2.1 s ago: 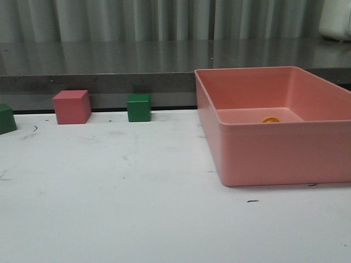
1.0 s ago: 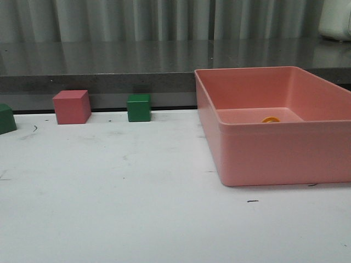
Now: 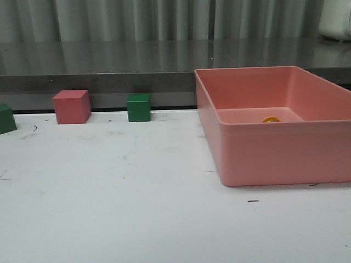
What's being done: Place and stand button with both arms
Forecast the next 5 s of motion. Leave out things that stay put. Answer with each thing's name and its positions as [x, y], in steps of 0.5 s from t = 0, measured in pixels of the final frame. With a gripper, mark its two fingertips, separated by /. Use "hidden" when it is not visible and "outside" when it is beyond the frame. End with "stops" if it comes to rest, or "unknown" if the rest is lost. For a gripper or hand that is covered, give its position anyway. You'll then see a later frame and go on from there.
yellow-capped push button switch: [276, 134] [276, 134] [276, 134] [276, 134] [276, 134] [276, 134] [276, 133] [257, 104] [205, 50] [83, 89] [85, 158]
robot's right gripper: outside outside outside [266, 71]/[306, 74] [253, 116]/[291, 120] [254, 141]/[291, 145] [258, 137]/[280, 140] [261, 93]/[283, 96] [196, 42]/[221, 46] [52, 85]/[84, 89] [72, 174]/[101, 173]

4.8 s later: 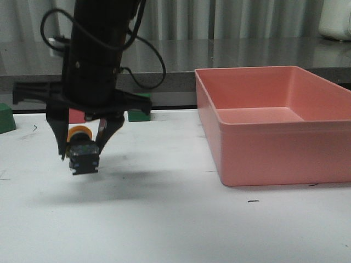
yellow-capped push button switch: [82, 151] [90, 171] stops
robot's left gripper: outside outside outside outside outside outside outside outside outside outside/[43, 92] [61, 168]/[112, 158]
robot's right gripper: [64, 155]/[93, 156] [73, 175]/[102, 174] [61, 123]/[86, 124] [84, 80]/[84, 80] [198, 2]/[198, 2] outside outside stops

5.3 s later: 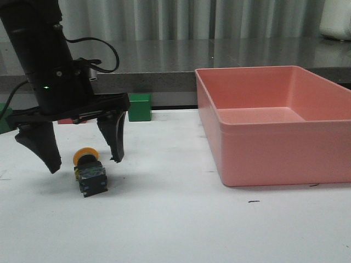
yellow-capped push button switch: [90, 172] [90, 172] [91, 172] [91, 171] [77, 146] [62, 120] [49, 101] [45, 119] [48, 150] [47, 158] [46, 159]
robot's left gripper: [69, 178]/[117, 170] [82, 183]/[119, 176] [85, 178]/[120, 171] [85, 184]/[120, 177] [89, 182]/[112, 178] [91, 135]/[112, 134] [53, 104]/[72, 104] [46, 119]/[63, 124] [56, 162]/[72, 168] [55, 162]/[74, 168] [49, 140]/[77, 149]

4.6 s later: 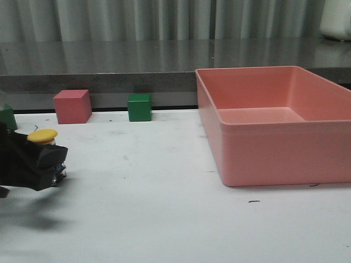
robot's left gripper: [55, 162]/[74, 169] [45, 128]/[75, 138] [3, 43]/[38, 46] outside stops

